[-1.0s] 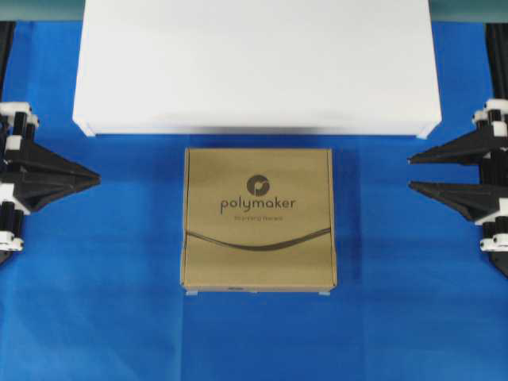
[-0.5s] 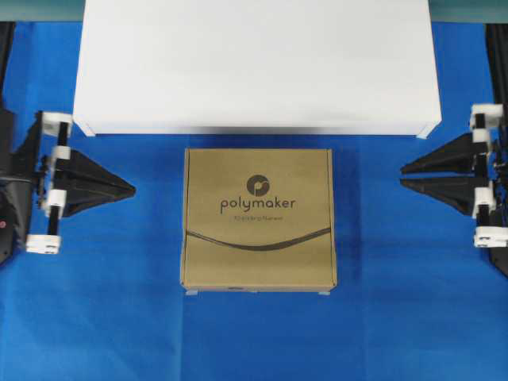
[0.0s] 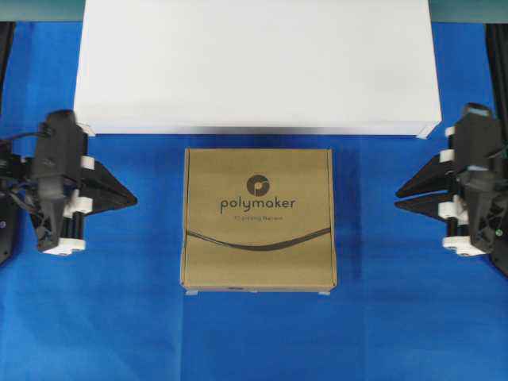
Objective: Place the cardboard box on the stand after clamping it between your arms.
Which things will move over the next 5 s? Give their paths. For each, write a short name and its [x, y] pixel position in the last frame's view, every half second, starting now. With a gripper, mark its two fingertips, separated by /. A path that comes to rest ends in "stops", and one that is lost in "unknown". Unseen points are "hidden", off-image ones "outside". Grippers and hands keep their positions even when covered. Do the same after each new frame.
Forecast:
brown cardboard box: [259, 219] [259, 219] [259, 219] [259, 219] [259, 219] [259, 212] [259, 202] [259, 186] [263, 154] [262, 120] [261, 100]
robot's left gripper: [140, 195]/[139, 201] [146, 192]/[144, 223] [158, 188]/[157, 238] [184, 191]/[184, 239] [201, 194]/[201, 242] [202, 193]/[201, 241] [200, 169]/[199, 223] [199, 151]/[198, 207] [208, 115]/[209, 170] [205, 84]/[209, 136] [211, 53]/[219, 104]
robot's right gripper: [395, 198]/[395, 195] [389, 230]/[394, 186] [380, 238]/[383, 189] [342, 238]/[345, 191] [318, 238]/[320, 191] [314, 237]/[316, 190] [325, 223]/[327, 171] [329, 214]/[332, 161] [330, 188]/[334, 137] [325, 153]/[332, 103] [316, 128]/[327, 80]

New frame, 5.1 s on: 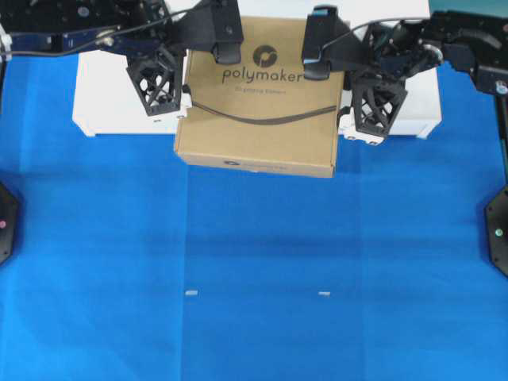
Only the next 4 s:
brown cardboard box: [261, 97] [259, 77] [257, 53] [258, 51] [255, 42] [259, 39] [257, 41] [254, 43] [248, 45]
robot's left gripper: [212, 53]/[219, 104] [207, 23]/[217, 74] [207, 2]/[220, 52] [208, 5]/[221, 55] outside/[219, 44] outside/[221, 42] outside/[210, 45] [171, 1]/[188, 46] outside/[165, 34]
robot's right gripper: [317, 124]/[327, 76] [314, 103]/[322, 59] [312, 71]/[318, 27] [313, 68]/[319, 24] [310, 59]/[317, 18] [316, 51]/[323, 12] [319, 57]/[326, 19] [341, 57]/[355, 21] [369, 41]/[387, 1]

